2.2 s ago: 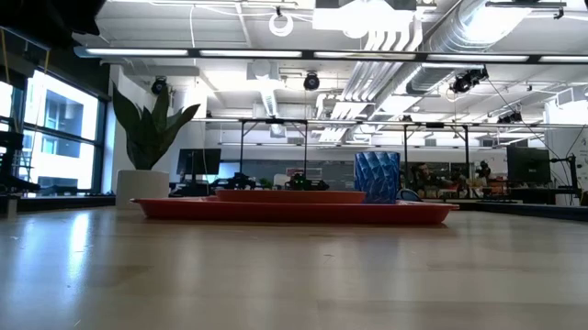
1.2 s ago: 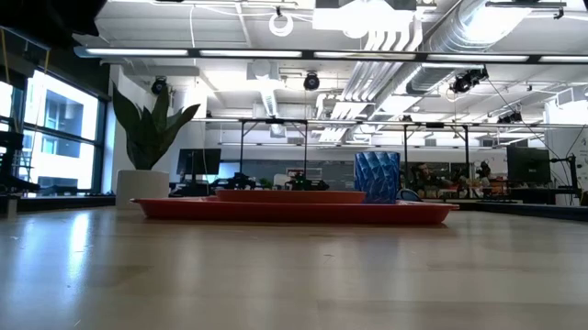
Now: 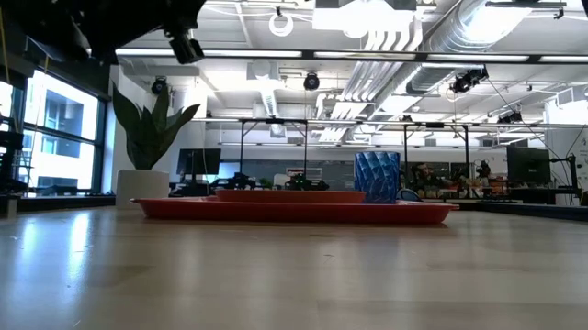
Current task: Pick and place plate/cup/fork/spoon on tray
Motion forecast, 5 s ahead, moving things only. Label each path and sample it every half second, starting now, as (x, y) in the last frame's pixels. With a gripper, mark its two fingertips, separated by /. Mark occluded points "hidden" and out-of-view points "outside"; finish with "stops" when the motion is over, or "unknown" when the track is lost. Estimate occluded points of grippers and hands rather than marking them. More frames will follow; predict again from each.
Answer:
fork with orange handle: hidden hidden (265, 16) (275, 26) (285, 36) (296, 46) (295, 49) (295, 49) (296, 49) stops
red tray: (295, 211) (295, 211) (295, 211) (295, 211) (295, 211) (295, 211) (295, 211) (295, 211) (299, 211) (307, 211) (314, 211)
orange plate: (291, 197) (291, 197) (291, 197) (291, 197) (291, 197) (291, 197) (291, 197) (291, 197) (295, 197) (301, 197) (306, 197)
robot's left gripper: outside (219, 0)/outside (220, 44)/(217, 25) (206, 110)/(210, 93) (190, 137)/(199, 121) (186, 120)/(196, 103) (166, 96)/(178, 82) (114, 151)/(129, 148) (116, 186)/(131, 187) (136, 202)/(151, 203) (143, 212)/(158, 212)
robot's right gripper: outside outside (287, 5)/(287, 5) (300, 24)/(300, 24) (303, 26)/(303, 26) (308, 31)/(308, 31) (309, 32)/(309, 32) (309, 33)/(309, 33) stops

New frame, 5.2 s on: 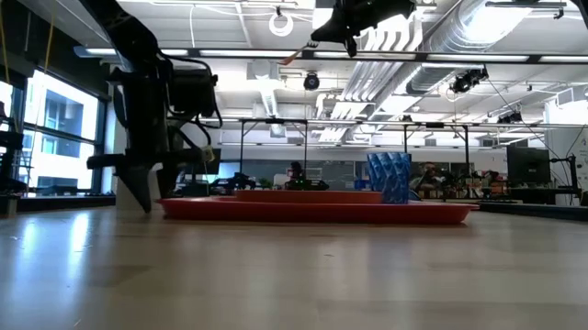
fork with orange handle: (300, 52) (301, 53) (299, 56) (288, 60) (275, 66) (261, 73) (251, 91) (241, 103) (229, 97) (226, 97) (223, 96)
robot's left gripper: (152, 211)/(167, 210) (162, 209)/(177, 207) (176, 180)/(190, 175) (235, 107)/(244, 96) (245, 86)/(252, 73) (230, 83)/(238, 71) (232, 100)/(241, 89) (234, 107)/(243, 97) (233, 108)/(242, 99) (233, 109)/(239, 103) (237, 103)/(237, 102)
robot's right gripper: (311, 38)/(311, 38) (312, 39)/(312, 39) (310, 39)/(310, 39) (298, 36)/(298, 36) (296, 46)/(296, 46) (285, 55)/(285, 55) (277, 76)/(277, 76) (272, 83)/(272, 83) (261, 76)/(261, 76) stops

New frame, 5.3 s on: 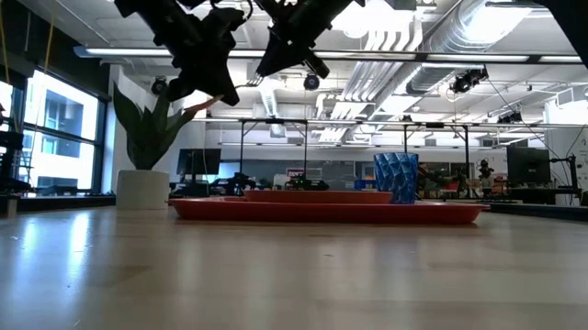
fork with orange handle: (221, 96) (219, 96) (216, 96) (220, 112) (222, 128) (213, 148) (220, 166) (218, 178) (213, 176) (209, 161) (206, 155)
robot's left gripper: (235, 104)/(236, 104) (235, 103)/(235, 103) (224, 109)/(224, 109) (234, 126)/(234, 126) (238, 135)/(238, 135) (227, 157)/(227, 157) (234, 174)/(234, 174) (228, 188)/(228, 188) (224, 187)/(224, 187) (222, 177)/(222, 177) (219, 160)/(219, 160)
robot's right gripper: (260, 74)/(262, 75) (257, 71)/(263, 77) (260, 45)/(265, 52) (275, 8)/(279, 15) outside/(302, 2) (306, 6)/(309, 12) stops

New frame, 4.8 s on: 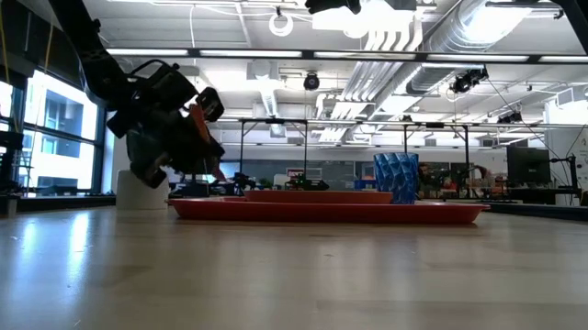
fork with orange handle: (208, 144) (203, 171) (220, 177) (217, 178) (214, 175) (210, 172) (208, 172) (209, 187) (210, 201) stops
robot's left gripper: (223, 154)/(223, 154) (219, 187)/(219, 187) (231, 186)/(231, 186) (227, 189)/(231, 184) (221, 190)/(229, 182) (217, 174)/(225, 166) (207, 171)/(217, 163) (203, 157)/(213, 151) (227, 148)/(233, 138) (241, 104)/(242, 93) (230, 43)/(228, 31)
robot's right gripper: (307, 7)/(309, 12) (308, 9)/(311, 14) (308, 9)/(311, 14) (308, 9)/(311, 14) (308, 9)/(311, 14) (308, 9)/(311, 14) (308, 9)/(311, 14) (310, 11)/(313, 16) (311, 13)/(314, 18) (312, 13)/(315, 18) (286, 1)/(290, 8)

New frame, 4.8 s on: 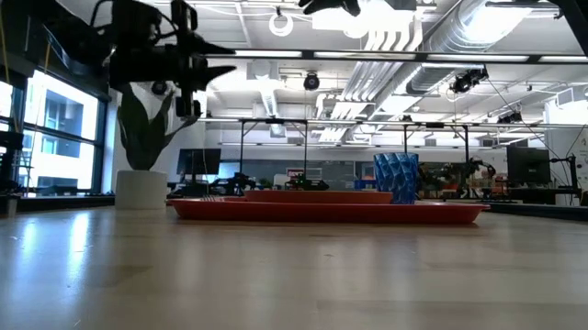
robot's left gripper: (237, 67)/(237, 55) outside outside outside outside (186, 23)/(190, 15) (177, 90)/(182, 84) (191, 131)/(197, 128) (200, 173)/(205, 172) (204, 192)/(209, 192) (209, 200)/(214, 199)
robot's right gripper: (300, 6)/(304, 13) (262, 4)/(267, 10) (237, 55)/(243, 59) (217, 79)/(226, 86) (213, 68)/(222, 76) (228, 114)/(239, 120) (272, 96)/(282, 99) (288, 74)/(298, 78) (292, 70)/(301, 74) stops

